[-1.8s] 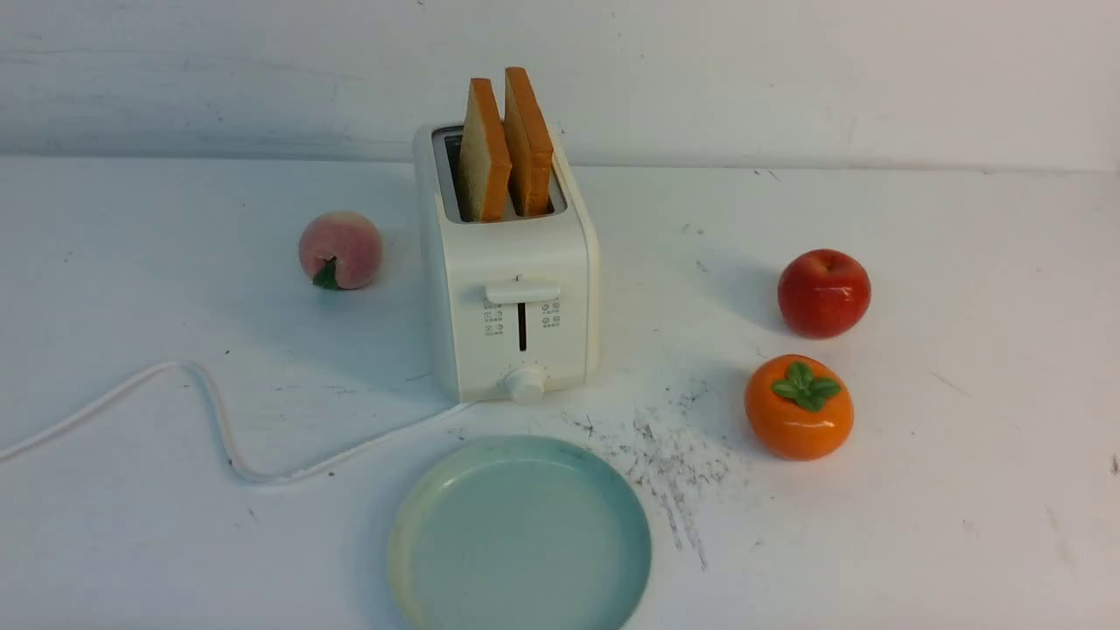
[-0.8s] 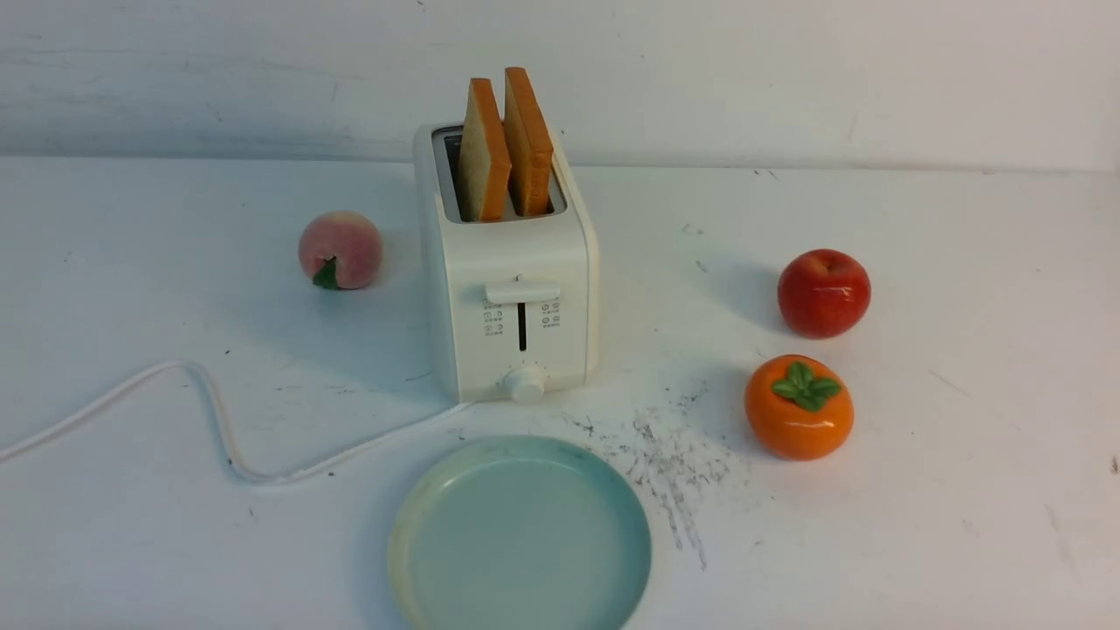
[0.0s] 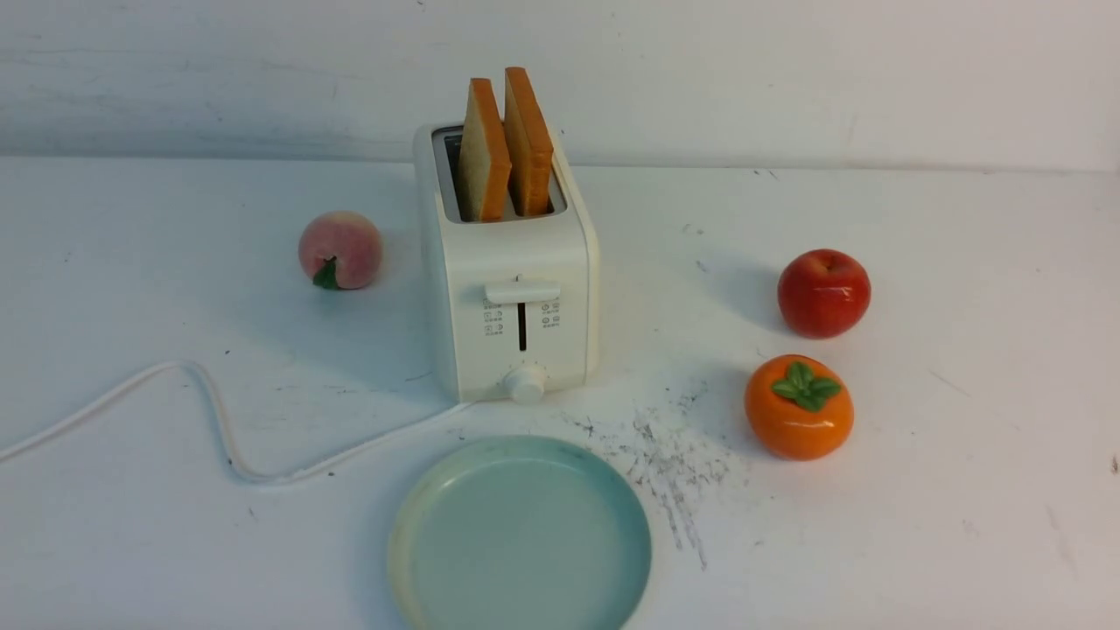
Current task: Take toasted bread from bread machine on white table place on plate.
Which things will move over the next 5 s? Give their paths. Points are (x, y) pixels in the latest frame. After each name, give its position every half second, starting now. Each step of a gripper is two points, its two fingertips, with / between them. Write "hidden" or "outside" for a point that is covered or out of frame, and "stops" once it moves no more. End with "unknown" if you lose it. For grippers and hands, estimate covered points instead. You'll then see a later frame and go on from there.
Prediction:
toast slice: (529, 156) (529, 156) (529, 156) (529, 156) (529, 156) (529, 156) (526, 156) (524, 156) (524, 157) (524, 160) (548, 112)
robot's left gripper: outside outside outside/(77, 608) (51, 605)/(28, 579) (86, 620)/(86, 620) (95, 627)/(95, 627) (79, 616)/(79, 616) (83, 619)/(83, 618) outside stops
robot's right gripper: outside outside outside outside (897, 412)/(899, 412) (640, 228)/(642, 228) (538, 85)/(550, 82) (503, 142)/(548, 128) (510, 146)/(553, 131) (523, 152)/(544, 144) (535, 117)/(548, 112)

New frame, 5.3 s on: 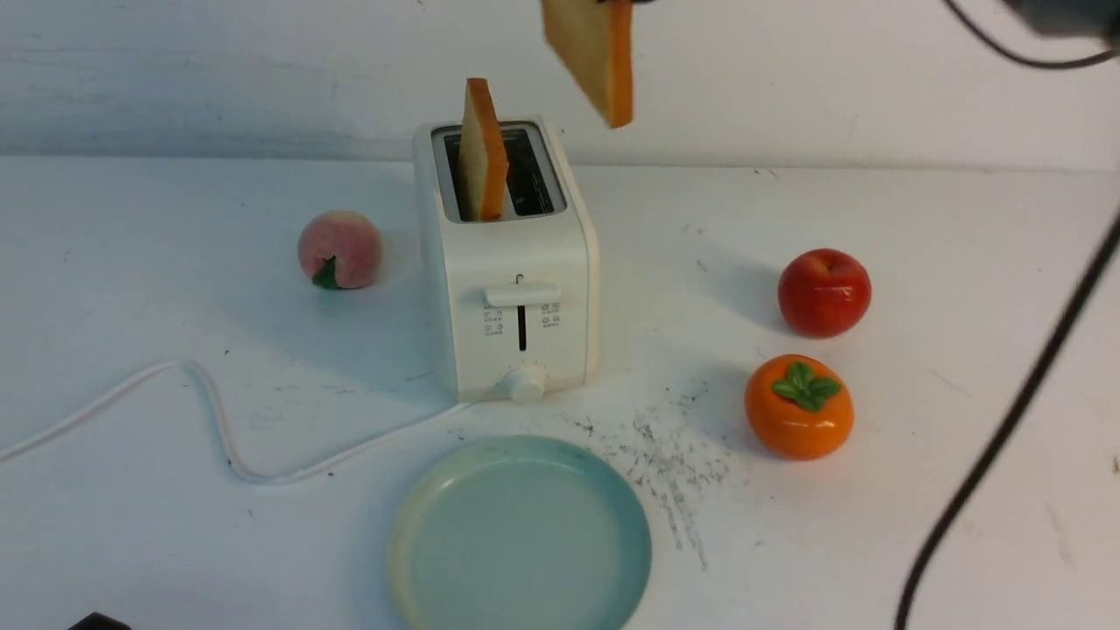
toast slice: (588, 33) (868, 94) (572, 511) (502, 529) (506, 537) (511, 546) stops
robot's left gripper: outside outside outside outside outside outside outside/(108, 627) (75, 587)/(66, 573) (83, 272)/(83, 272) (428, 301)/(428, 301) (471, 216)/(479, 215)
robot's right gripper: outside (860, 52)/(879, 48) (608, 424)/(620, 424) (547, 456)/(556, 456) (548, 475)/(564, 475) (566, 486)/(611, 469) (641, 431)/(661, 422) (909, 298)/(909, 298) outside outside outside

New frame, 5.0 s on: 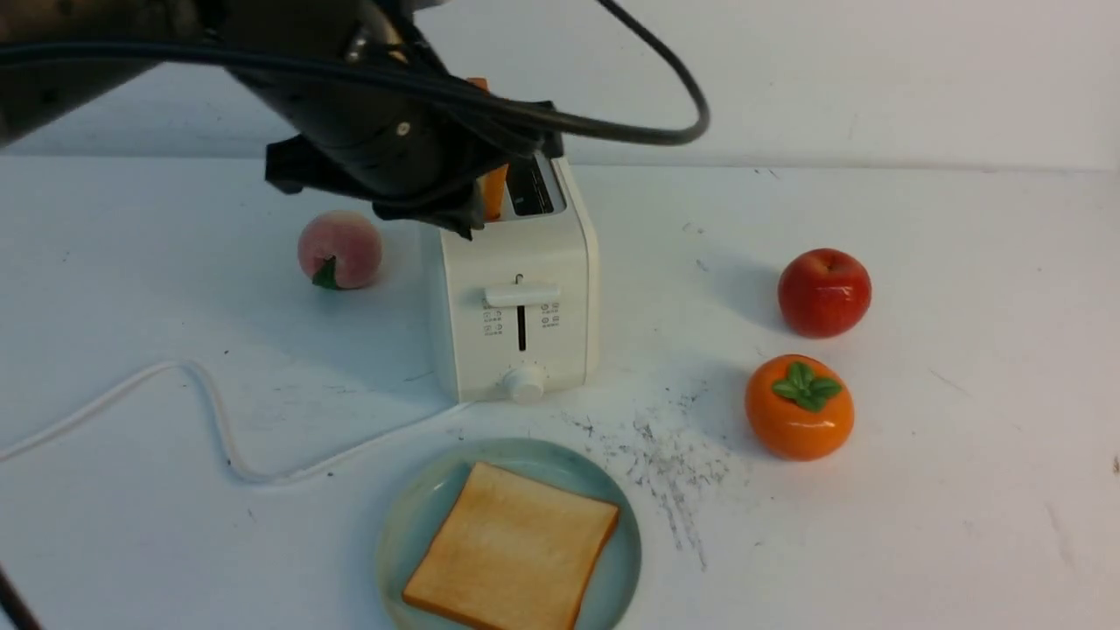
toast slice: (483, 163) (483, 163) (483, 163) hidden hidden hidden (467, 163) (534, 366) (565, 484) (548, 473) (558, 455)
robot's left gripper: (471, 216)/(479, 215) (453, 153)/(528, 161) (471, 145)/(542, 164) (473, 168)/(540, 188) (494, 172)/(507, 176) outside (475, 201)/(497, 202) (575, 503)/(592, 503) (499, 449)/(516, 446) (524, 454)/(540, 450) (534, 421)/(550, 415)

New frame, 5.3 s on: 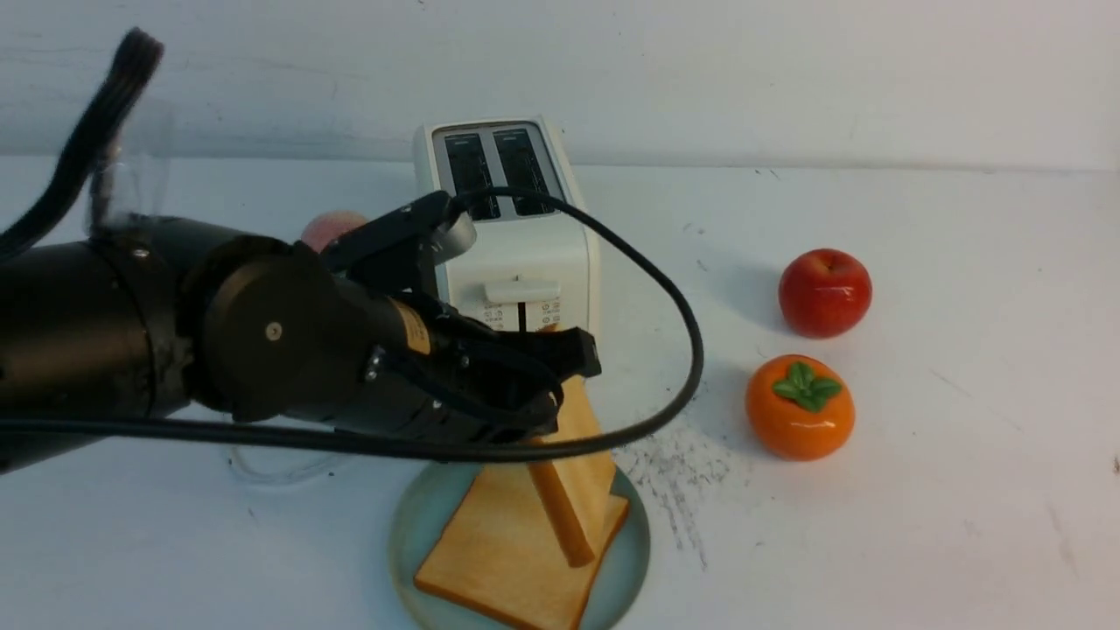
toast slice: (521, 542) (542, 537) (551, 534) stops
toast slice: (563, 445) (563, 476) (561, 492) (548, 498) (529, 512) (518, 520) stops
pale green plate: (518, 537) (539, 531) (549, 529) stops
robot's left gripper: (532, 426)/(549, 421) (522, 481)/(539, 478) (494, 504)/(529, 499) (447, 505)/(510, 504) (406, 498)/(470, 501) (422, 451)/(422, 451) (438, 433)/(438, 433) (419, 443)/(419, 443) (418, 444)/(418, 444) (418, 443)/(418, 443) (378, 394)/(378, 394)

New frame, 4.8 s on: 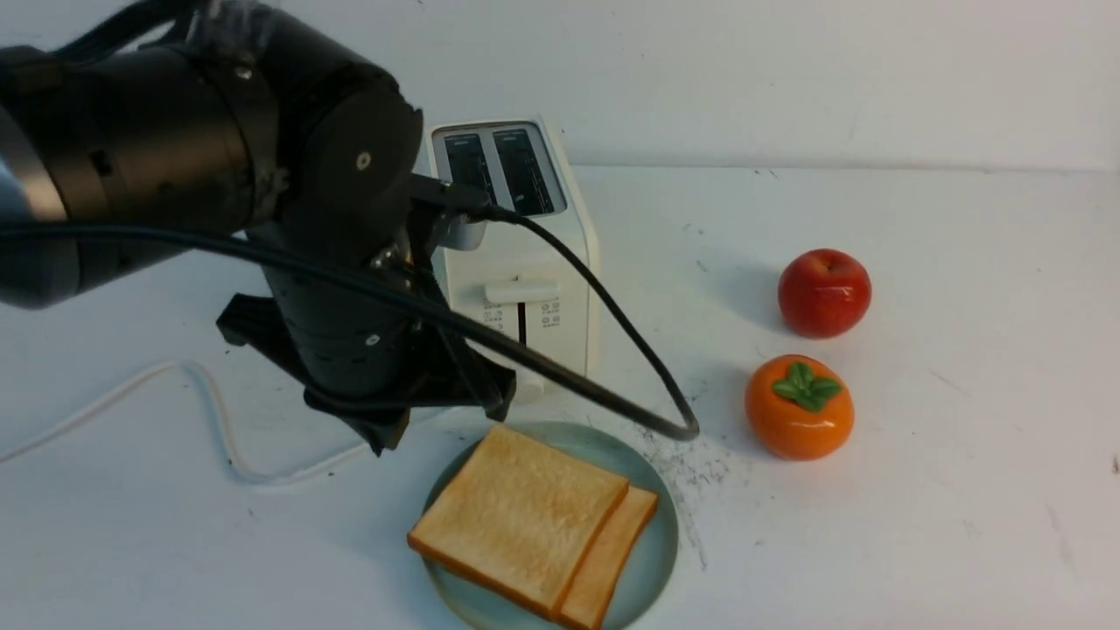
robot's left gripper: (392, 428)/(392, 428) (286, 323)/(286, 323) (245, 615)/(245, 615) (275, 547)/(276, 547) (269, 543)/(271, 544) (260, 600)/(264, 602) (156, 543)/(164, 545) outside outside stops

